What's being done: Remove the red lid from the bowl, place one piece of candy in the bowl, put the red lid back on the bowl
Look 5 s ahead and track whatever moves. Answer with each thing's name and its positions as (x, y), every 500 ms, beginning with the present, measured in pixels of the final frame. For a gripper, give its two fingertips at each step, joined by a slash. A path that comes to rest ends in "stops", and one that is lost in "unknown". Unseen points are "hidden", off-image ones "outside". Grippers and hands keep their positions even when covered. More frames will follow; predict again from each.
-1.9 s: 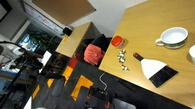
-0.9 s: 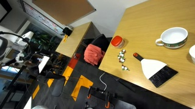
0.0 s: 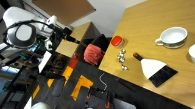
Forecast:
gripper: (79, 42)/(74, 41) (80, 42)/(75, 41) (91, 41)/(85, 39) (104, 40)/(97, 38) (111, 40)/(105, 38) (111, 40)/(105, 38) (114, 42)/(108, 39) (117, 42)/(111, 40) (120, 42)/(115, 40) (121, 42)/(117, 40) (121, 44)/(118, 42)

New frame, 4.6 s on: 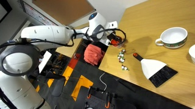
red plastic lid: (117, 41) (117, 41) (116, 41) (116, 41) (115, 39) (116, 34) (124, 31) (130, 33) (134, 36) (136, 37) (136, 37)
gripper: (121, 42)/(117, 41) (122, 44)/(118, 42) (121, 44)/(119, 43) (119, 44)/(119, 43) (118, 41)/(118, 41) (119, 36)/(119, 36) (128, 33)/(127, 33) (134, 37)/(134, 36) (136, 39)/(135, 38) (135, 39)/(130, 35) (131, 46)/(124, 42)

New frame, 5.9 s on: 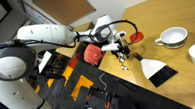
wrapped candy: (122, 60) (122, 60) (122, 60) (122, 60) (122, 60) (122, 60) (123, 60) (123, 61) (120, 59) (116, 55) (114, 50)
gripper: (128, 58)/(119, 58) (128, 58)/(119, 58) (130, 58)/(121, 59) (129, 57)/(120, 59) (127, 57)/(118, 59) (127, 58)/(118, 60) (125, 61)/(121, 62) (123, 61)/(122, 61) (121, 60)/(120, 60) (116, 56)/(115, 56) (113, 51)/(112, 51)

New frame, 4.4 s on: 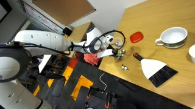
wrapped candy: (117, 57) (115, 51) (113, 45) (113, 42) (116, 43) (118, 45) stops
gripper: (117, 57)/(116, 57) (113, 52)/(112, 52) (113, 45)/(112, 46) (115, 40)/(114, 41) (117, 40)/(114, 41) (118, 38)/(111, 41) (118, 32)/(110, 35) (124, 34)/(115, 34) (129, 38)/(121, 34) (132, 41)/(126, 36) (134, 40)/(128, 35)

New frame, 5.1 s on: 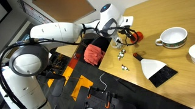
red plastic lid: (136, 37) (136, 37) (136, 37) (136, 37) (136, 37) (136, 37) (136, 37) (136, 37) (135, 38) (132, 34) (129, 30)
gripper: (135, 40)/(129, 35) (139, 40)/(133, 34) (142, 39)/(137, 34) (140, 41)/(136, 36) (140, 43)/(136, 39) (139, 42)/(136, 39) (139, 43)/(137, 40) (139, 41)/(138, 40) (138, 41)/(138, 40) (137, 37)/(136, 37) (132, 32)/(132, 32)

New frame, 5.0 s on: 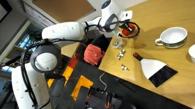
red plastic lid: (129, 30) (121, 35) (117, 40) (116, 41) (116, 41) stops
gripper: (132, 32)/(132, 32) (125, 35)/(125, 35) (122, 40)/(121, 40) (120, 40)/(120, 40) (119, 41)/(118, 41) stops

